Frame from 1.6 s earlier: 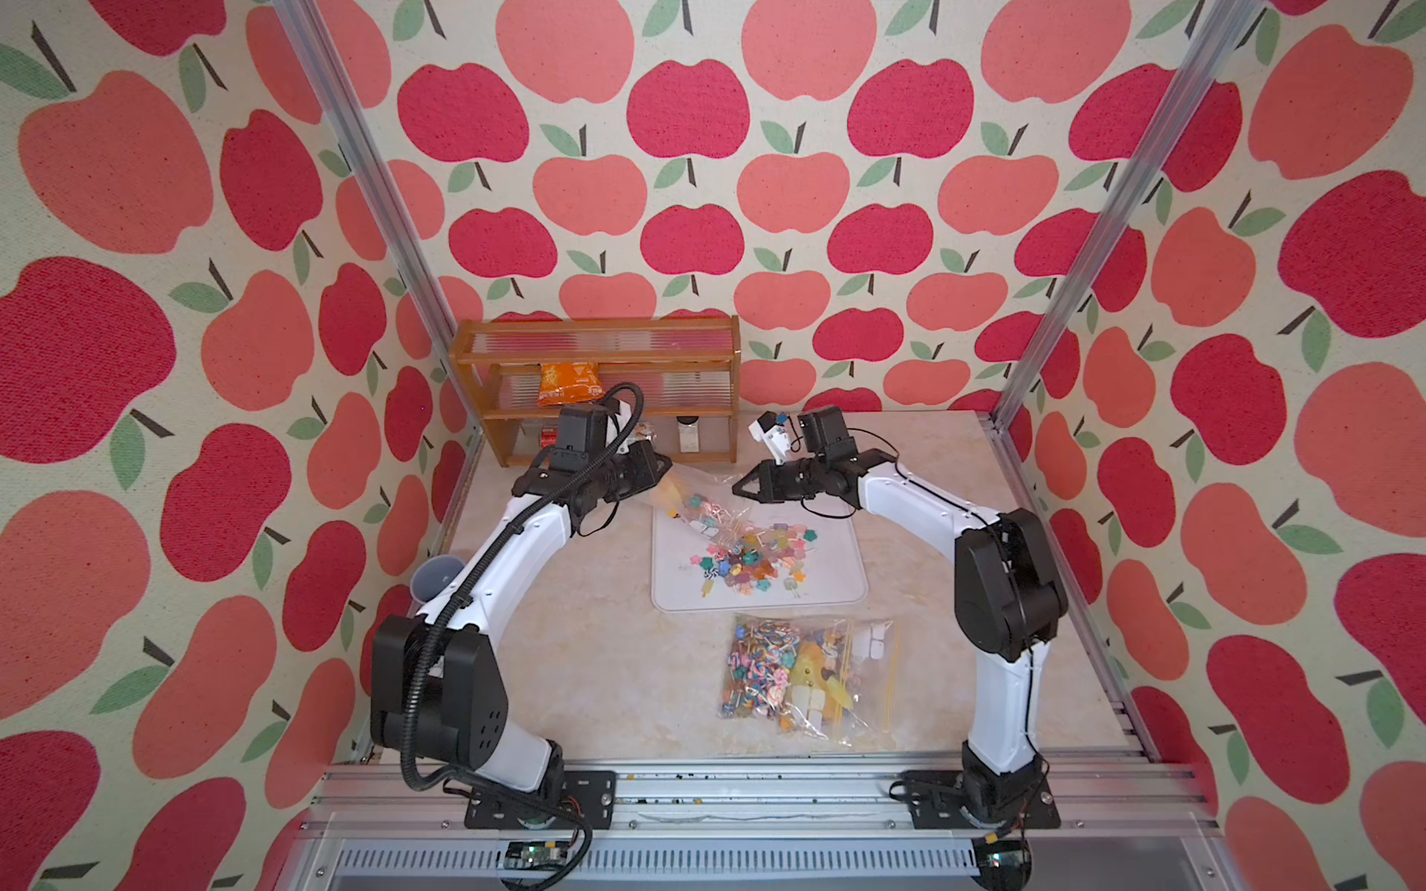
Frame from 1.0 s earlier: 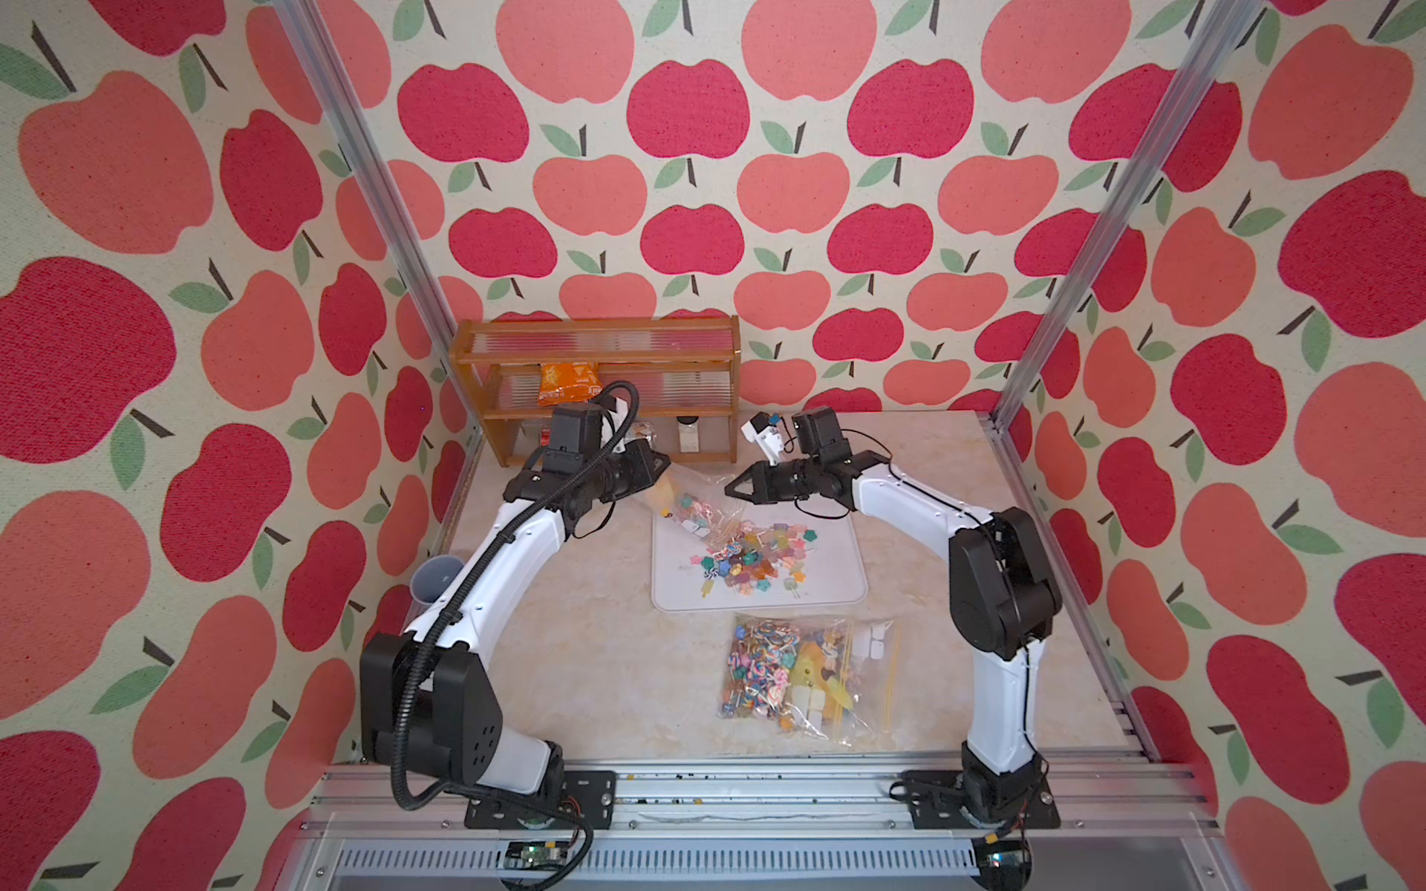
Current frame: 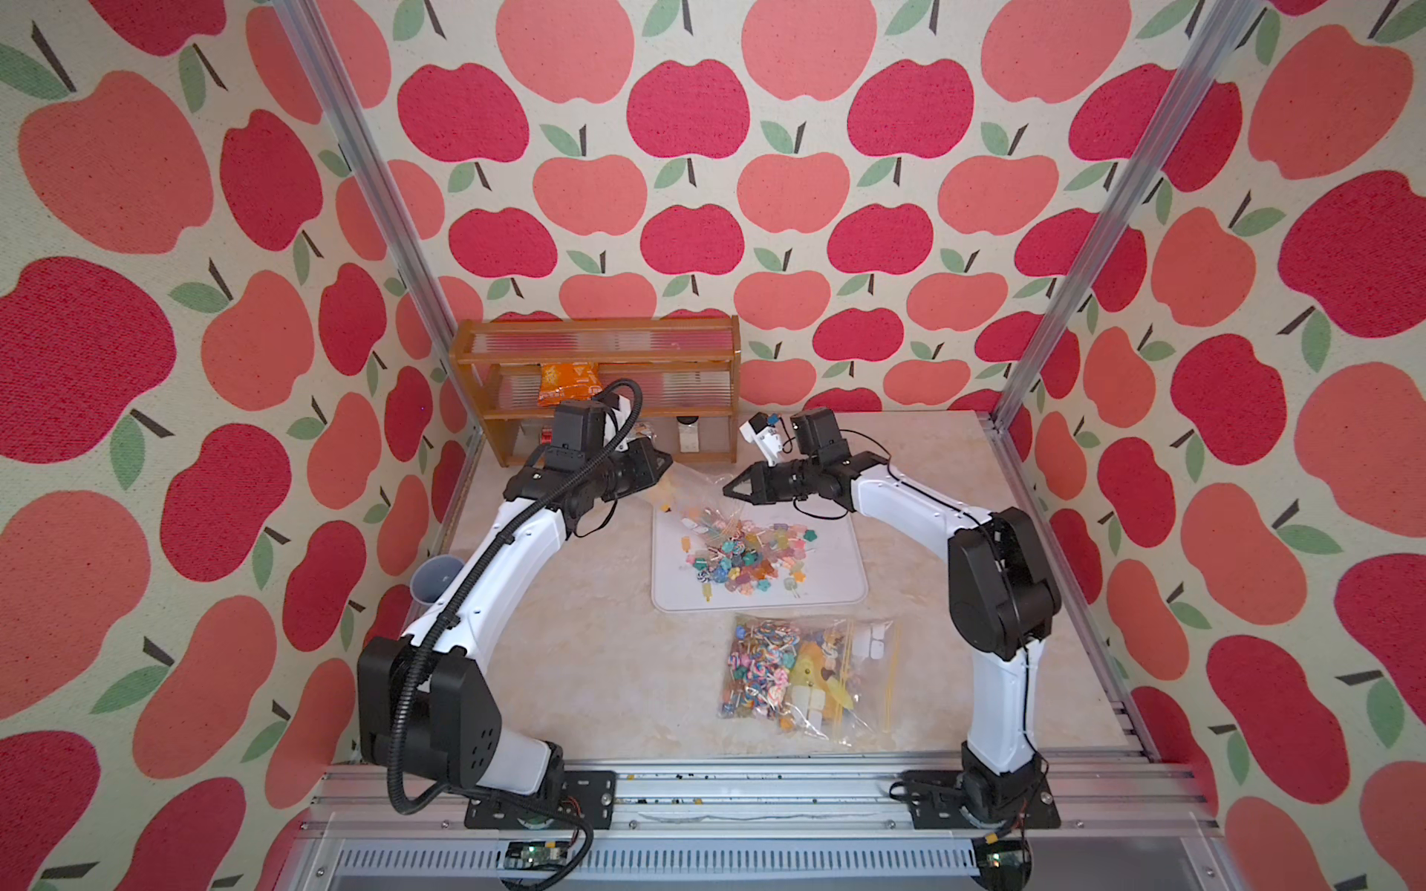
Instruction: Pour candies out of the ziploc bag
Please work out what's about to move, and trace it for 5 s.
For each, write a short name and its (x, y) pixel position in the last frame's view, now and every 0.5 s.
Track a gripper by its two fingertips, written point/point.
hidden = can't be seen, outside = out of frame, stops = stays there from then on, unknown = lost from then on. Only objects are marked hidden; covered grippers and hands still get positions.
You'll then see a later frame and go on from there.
clear ziploc bag with yellow print: (697, 506) (700, 504) (709, 503) (725, 503) (737, 502) (750, 502) (759, 505) (760, 508) stops
robot's left gripper: (662, 461)/(665, 460) (663, 457)/(666, 456) (675, 463)/(678, 462) (711, 458)/(715, 458) (726, 457)/(730, 456) (724, 455)/(729, 455) (707, 447)/(717, 445) (705, 463)/(734, 457) (712, 463)/(741, 460) (735, 474)/(740, 474) (770, 468)/(772, 469)
robot's right gripper: (729, 491)/(729, 491) (729, 489)/(729, 489) (747, 492)/(747, 492) (763, 498)/(763, 498) (772, 501)/(772, 501) (780, 503)/(781, 503) (801, 518)/(802, 518) (799, 519)/(800, 520) stops

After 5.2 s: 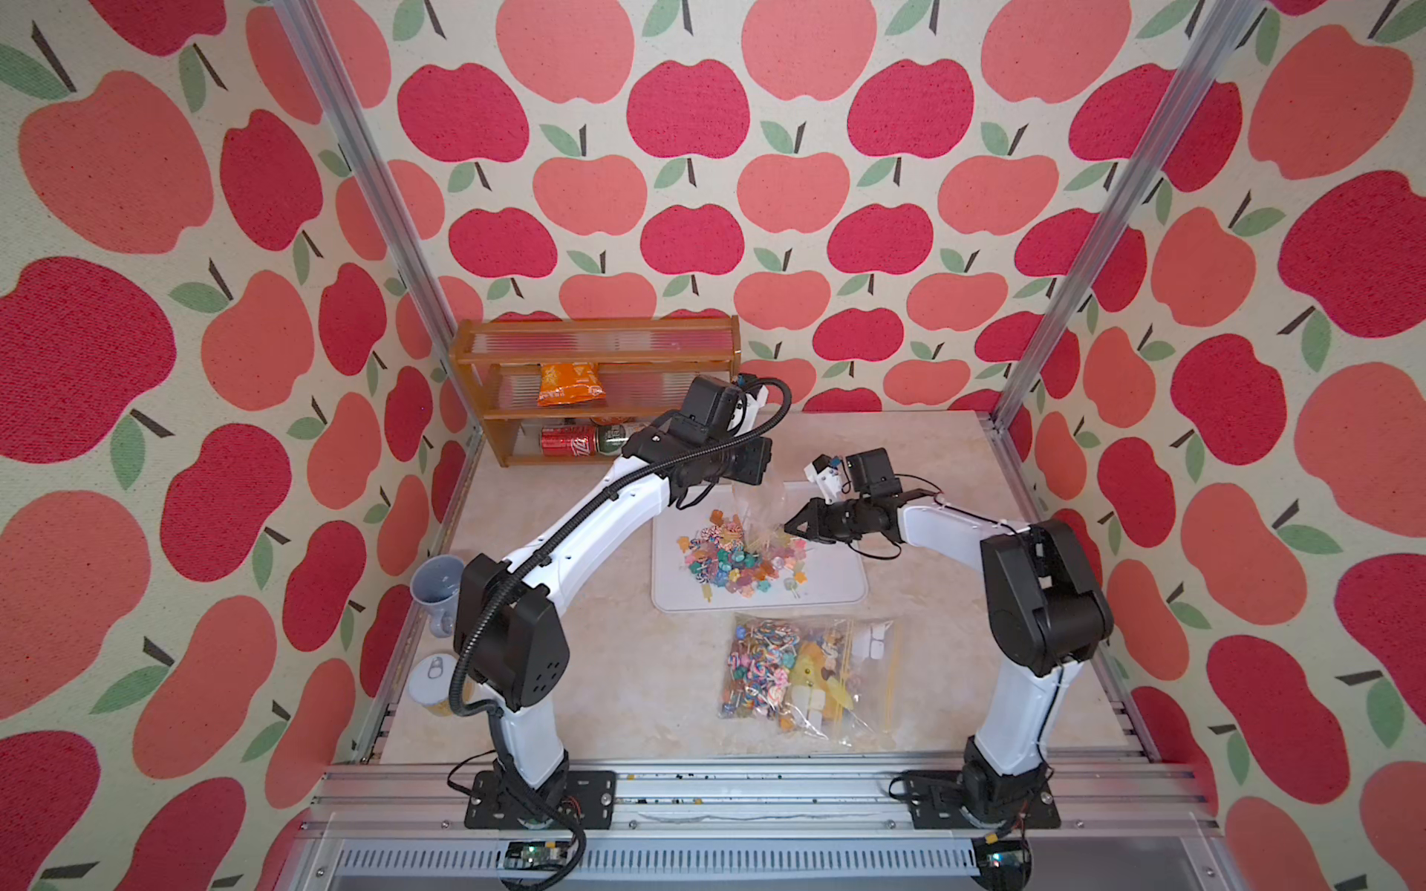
clear ziploc bag with yellow print: (755, 517) (755, 517) (771, 526) (768, 527) (771, 531) (777, 534) (780, 536) (784, 539) (786, 537) (783, 515) (775, 503)
robot's left gripper: (767, 457)/(769, 457) (770, 454)/(772, 454) (771, 469)/(773, 469) (787, 474)/(788, 475) (790, 474)/(791, 475) (794, 488)/(796, 489) (790, 490)/(792, 491) (788, 488)/(790, 489) (790, 482)/(791, 483) (795, 485)/(796, 486) (791, 496)/(792, 497)
robot's right gripper: (788, 525)/(791, 526) (786, 526)/(789, 527) (807, 516)/(810, 517) (776, 517)/(779, 518) (801, 506)/(803, 507) (802, 509)/(805, 510) (811, 507)/(814, 508) stops

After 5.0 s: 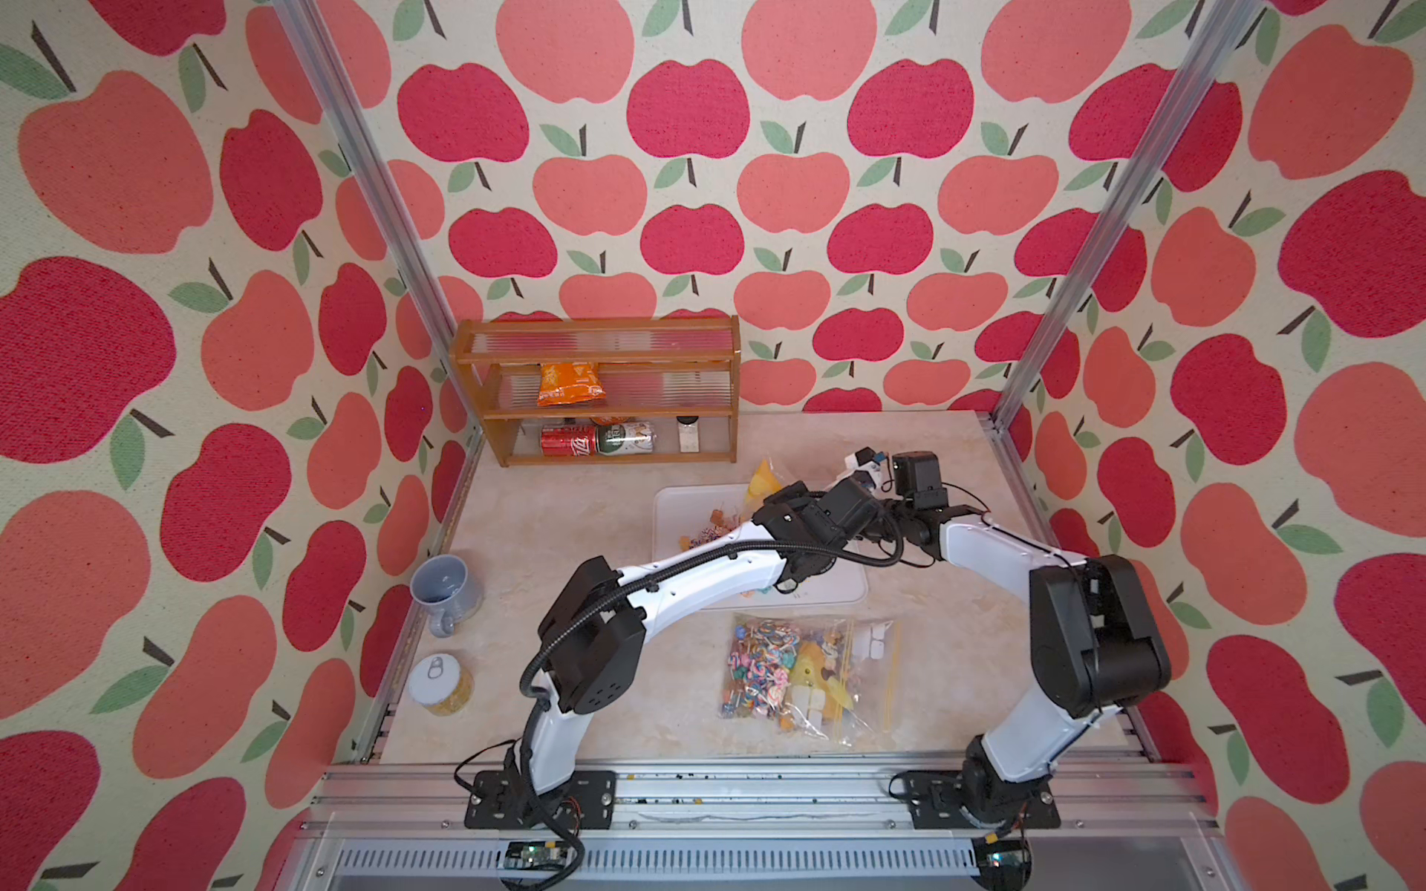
clear ziploc bag with yellow print: (775, 503) (749, 526) (752, 542) (747, 528) (745, 532) (732, 501) (756, 486) (761, 484) (845, 448) (900, 453) (909, 488)
robot's left gripper: (791, 495)/(792, 497) (750, 445)/(752, 446) (734, 498)/(736, 499) (747, 464)/(748, 465) (736, 468)/(737, 469) (714, 454)/(715, 454) (732, 452)/(733, 452) (733, 454)/(736, 455) (691, 455)/(745, 458) (685, 453)/(739, 457) (689, 474)/(745, 482)
robot's right gripper: (815, 513)/(817, 514) (816, 515)/(819, 516) (817, 513)/(819, 514) (817, 513)/(820, 514) (814, 510)/(823, 514) (806, 497)/(818, 506) (793, 489)/(797, 500) (787, 489)/(788, 490) (863, 456)/(863, 457) (950, 465)/(965, 485) (973, 493)/(1015, 532)

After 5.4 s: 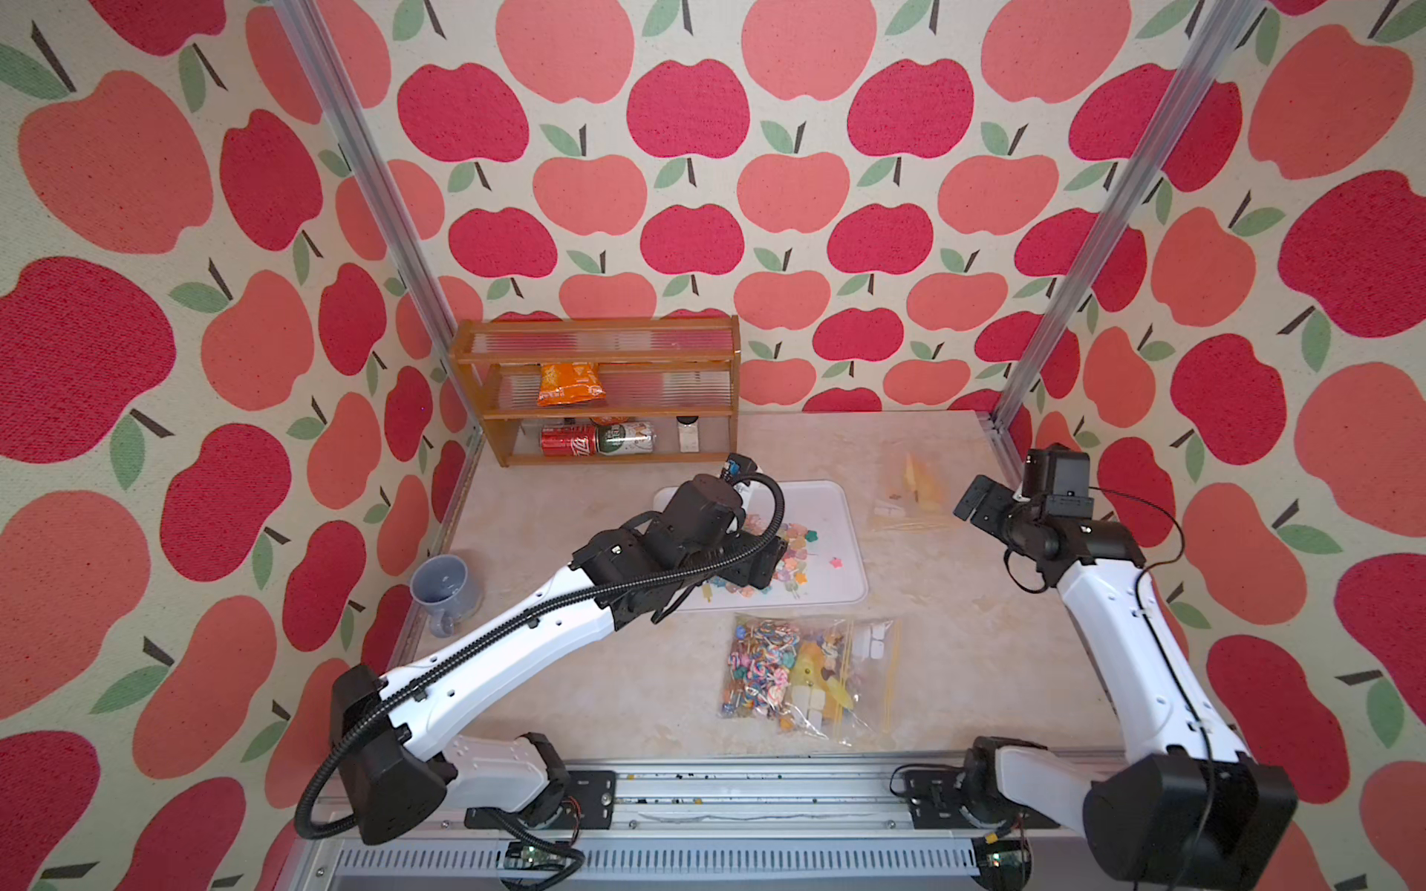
robot's left gripper: (728, 523)/(781, 545) (762, 586)/(808, 610) (777, 599)/(821, 622) (789, 613)/(831, 635) (804, 624)/(846, 647) (802, 622)/(843, 645) (790, 621)/(832, 643) (800, 628)/(839, 648) (798, 639)/(837, 660) (803, 638)/(840, 658) (807, 646)/(829, 657)
robot's right gripper: (968, 494)/(1022, 526) (878, 580)/(921, 589) (865, 642)/(882, 644) (866, 668)/(884, 672) (862, 670)/(875, 673) (848, 660)/(859, 663) (847, 663)/(857, 665) (844, 660)/(844, 660) (831, 644)/(831, 644) stops

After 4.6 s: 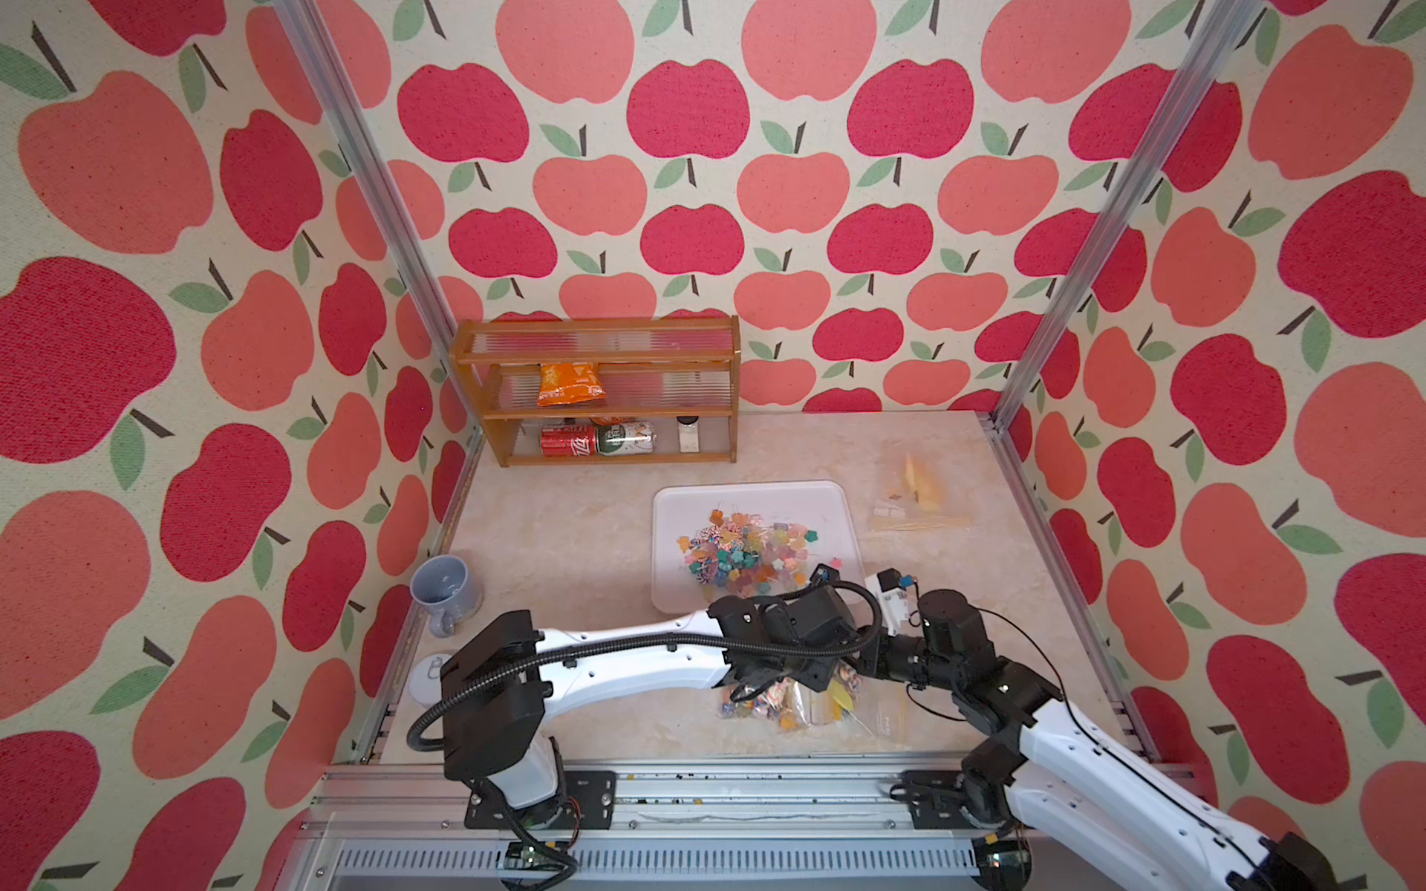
robot's left gripper: (801, 643)/(834, 660) (809, 647)/(827, 657) (814, 651)/(816, 652) (796, 637)/(797, 638) (778, 626)/(779, 627) (766, 626)/(768, 627) (738, 623)/(756, 628) (730, 625)/(759, 631) (734, 626)/(758, 630) (731, 626)/(764, 632) (719, 648)/(760, 648)
robot's right gripper: (826, 642)/(826, 642) (825, 639)/(825, 639) (827, 641)/(827, 641) (837, 652)/(837, 652) (845, 652)/(852, 654) (859, 649)/(891, 655) (855, 658)/(872, 660) (842, 663)/(859, 666) (834, 660)/(849, 663) (826, 658)/(836, 660) (827, 659)/(827, 659)

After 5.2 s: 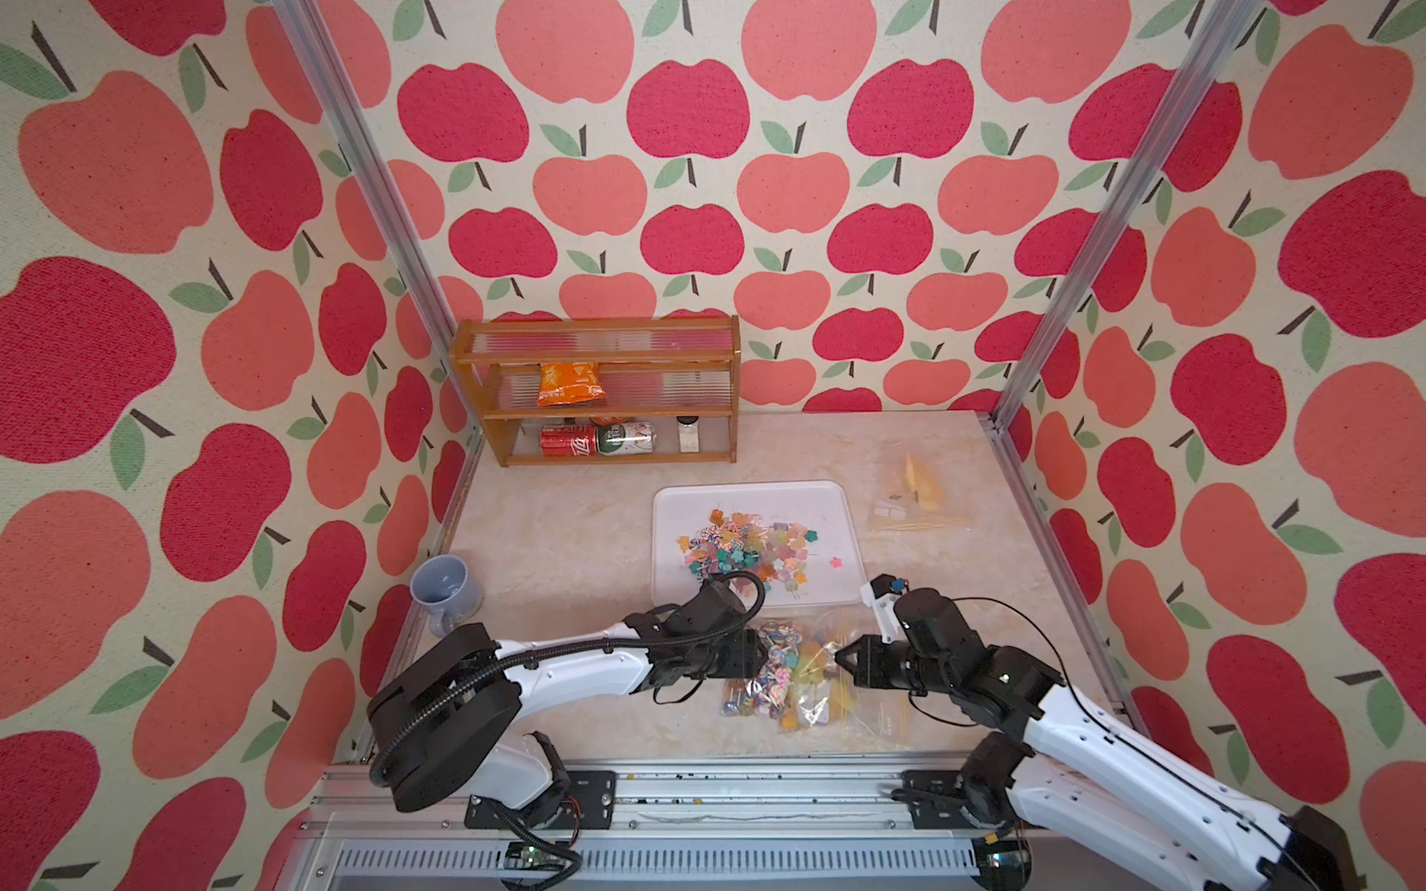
ziploc bag of colorful lollipops: (782, 670) (791, 668) (784, 661) (766, 643) (750, 620) (744, 589) (744, 549) (756, 538) (765, 533) stops
robot's left gripper: (726, 658)/(764, 657) (758, 659)/(771, 658) (757, 658)/(765, 657) (732, 632)/(739, 630) (714, 618)/(721, 616) (707, 588)/(714, 587) (709, 538)/(715, 536) (723, 521)/(730, 519) (727, 509)/(733, 508) (732, 494)/(739, 493) (732, 493)/(739, 492)
robot's right gripper: (835, 656)/(835, 656) (843, 652)/(843, 652) (835, 641)/(835, 641) (807, 608)/(807, 608) (789, 581)/(790, 581) (781, 549)/(781, 549) (789, 513)/(789, 513) (803, 507)/(803, 507) stops

